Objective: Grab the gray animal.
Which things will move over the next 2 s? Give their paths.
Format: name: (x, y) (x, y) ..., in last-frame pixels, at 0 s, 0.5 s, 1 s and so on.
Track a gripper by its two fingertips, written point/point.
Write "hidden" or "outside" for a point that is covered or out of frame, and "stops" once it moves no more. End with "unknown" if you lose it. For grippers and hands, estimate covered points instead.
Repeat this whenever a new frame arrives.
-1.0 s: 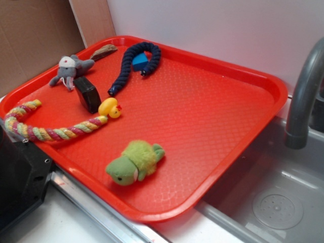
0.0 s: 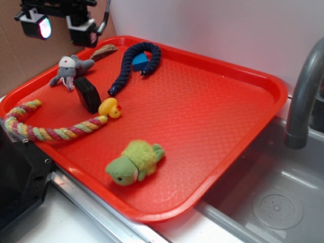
gray plush bunny: (71, 70) (71, 70) (70, 70) (76, 69) (72, 54)
black robot gripper: (45, 38)/(76, 45) (50, 57)/(81, 56) (55, 70)/(78, 73) (64, 75)/(83, 78) (63, 58)/(75, 61)

